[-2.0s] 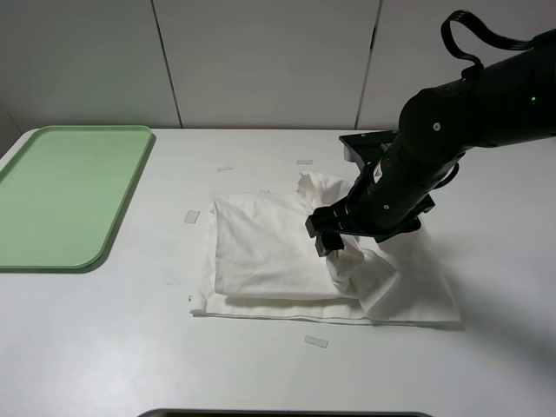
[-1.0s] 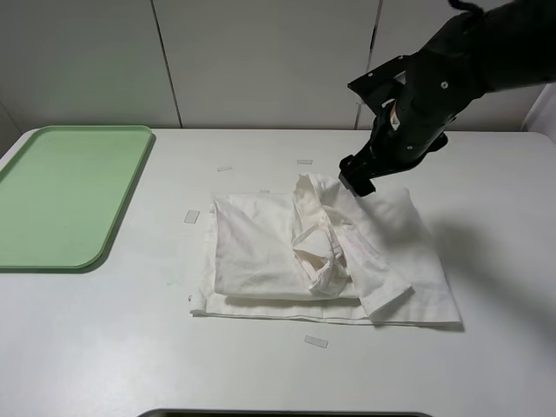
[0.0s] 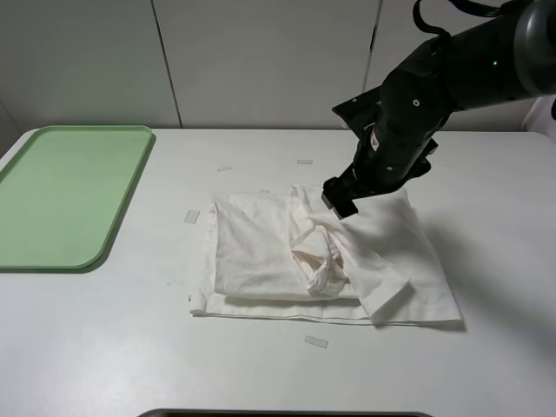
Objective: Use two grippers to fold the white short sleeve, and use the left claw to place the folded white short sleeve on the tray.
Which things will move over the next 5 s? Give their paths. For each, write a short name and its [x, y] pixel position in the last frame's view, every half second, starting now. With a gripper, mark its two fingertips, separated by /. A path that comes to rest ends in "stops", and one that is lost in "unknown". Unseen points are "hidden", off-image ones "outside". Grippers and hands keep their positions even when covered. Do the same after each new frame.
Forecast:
white short-sleeve shirt: [320, 255] [319, 256] [301, 257] [280, 257] stops
right gripper: [341, 217]/[329, 206] [349, 271]/[336, 257] [325, 278]/[313, 264] [295, 274]/[284, 260] outside outside outside outside outside outside outside

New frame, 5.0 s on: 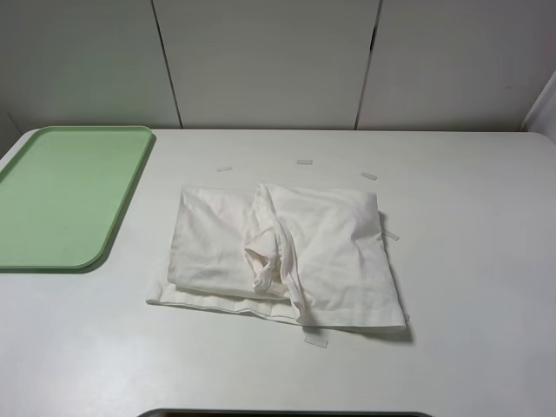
left gripper: outside outside outside outside outside [166, 193]/[102, 201] [178, 224]/[121, 235] [185, 242]/[132, 254] [193, 246]/[143, 256] [201, 251]/[154, 259] [208, 255]/[165, 262]

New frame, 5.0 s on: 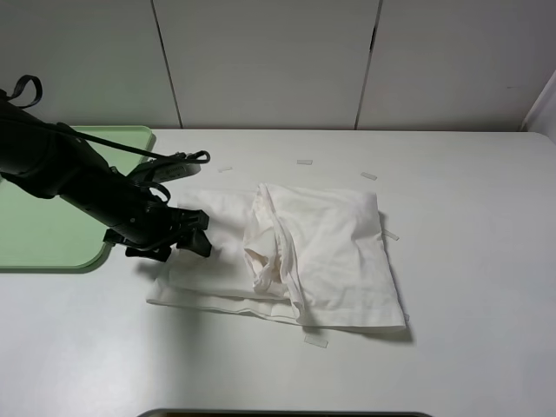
white short-sleeve shirt: [281, 257] [278, 258] [195, 262] [173, 256] [202, 256] [223, 260] [233, 259] [246, 253] [251, 250] stops
left gripper: [208, 255]/[165, 262] [190, 271]/[178, 271] [102, 248]/[96, 247] [93, 220]/[88, 218] [150, 222]/[145, 219] [210, 239]/[205, 236] [248, 252]/[243, 250] [266, 252]/[260, 251] [270, 246]/[264, 246] [260, 220]/[250, 222] [249, 194]/[235, 198]

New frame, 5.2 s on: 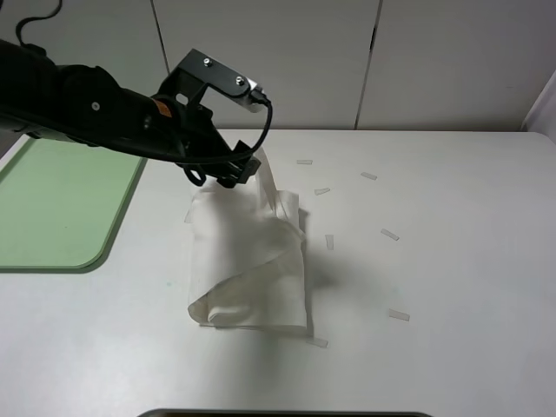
white short-sleeve shirt: [248, 248] [248, 248] [248, 249] [250, 257] [250, 262] stops
left gripper: [244, 182]/[228, 187] [225, 197]/[209, 205] [262, 202]/[247, 217] [285, 221]/[262, 251] [289, 229]/[265, 264] [292, 221]/[270, 251] [296, 208]/[276, 232] [300, 196]/[283, 214] [303, 174]/[287, 189] [299, 151]/[284, 164] [249, 177]/[218, 181]

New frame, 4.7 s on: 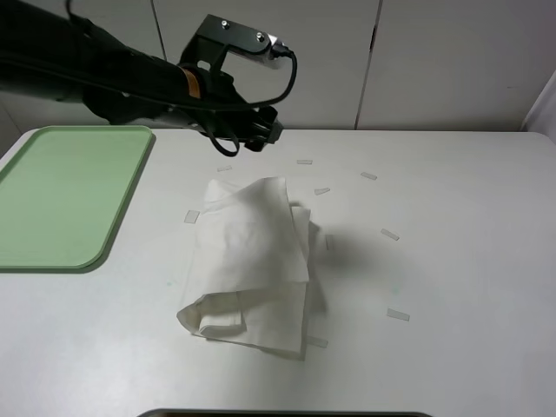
white short-sleeve shirt: [248, 266] [248, 266] [248, 266] [248, 266] [250, 266] [237, 264] [190, 246] [98, 189] [54, 181] [50, 192] [49, 196]
left gripper: [273, 141]/[256, 150] [231, 206]/[187, 206] [204, 250]/[149, 246] [214, 262]/[162, 260] [229, 269]/[185, 271] [210, 266]/[187, 266] [161, 241]/[156, 239] [70, 191]/[65, 188] [29, 187]/[23, 184] [48, 188]/[33, 192] [60, 179]/[42, 185]

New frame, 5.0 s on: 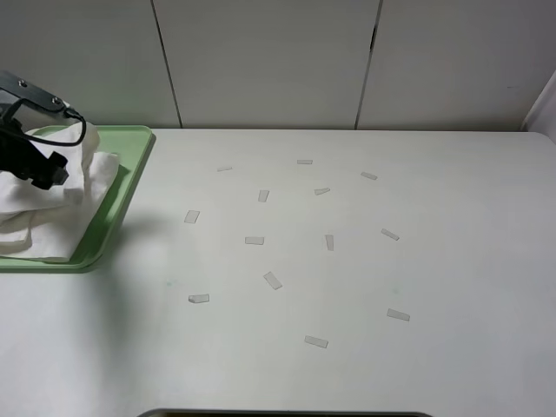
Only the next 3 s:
left gripper: [63, 182]/[44, 189] [28, 140]/[14, 144] outside outside outside outside outside

